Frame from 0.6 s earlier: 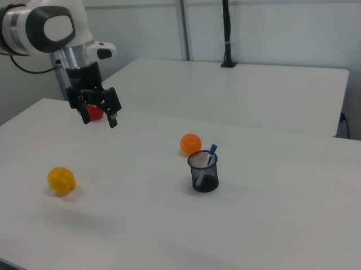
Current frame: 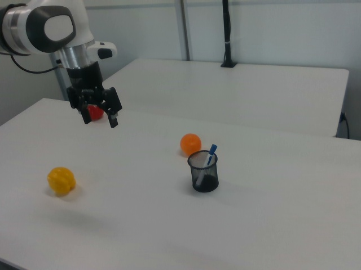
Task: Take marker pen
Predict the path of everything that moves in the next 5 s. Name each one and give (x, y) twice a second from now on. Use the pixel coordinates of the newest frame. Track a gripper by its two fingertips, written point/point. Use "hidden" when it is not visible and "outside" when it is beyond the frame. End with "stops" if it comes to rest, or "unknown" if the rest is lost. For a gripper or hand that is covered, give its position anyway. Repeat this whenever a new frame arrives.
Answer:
blue and white marker pen: (206, 165) (206, 165) (206, 165) (206, 165) (206, 165) (206, 165) (206, 165) (207, 159) (209, 149) (198, 140) (175, 131)
gripper: (115, 126)/(91, 123) (127, 130)/(103, 126) (160, 134)/(135, 129) (194, 140)/(170, 135) (213, 145)/(193, 138) (218, 150)/(205, 145) (218, 151)/(210, 148) (217, 149)/(212, 147) (218, 140)/(214, 139) (214, 109)/(210, 108) (186, 108)/(182, 107)

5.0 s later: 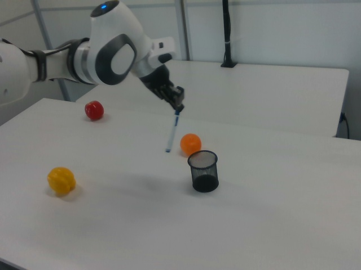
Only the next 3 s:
blue and white marker pen: (173, 130) (127, 145) (107, 159) (107, 172) (108, 185) stops
gripper: (183, 109)/(179, 108) (132, 128)/(129, 127) (113, 142)/(109, 141) (120, 158)/(116, 157) (126, 157)/(112, 154) (122, 138)/(101, 134) (116, 121)/(94, 118)

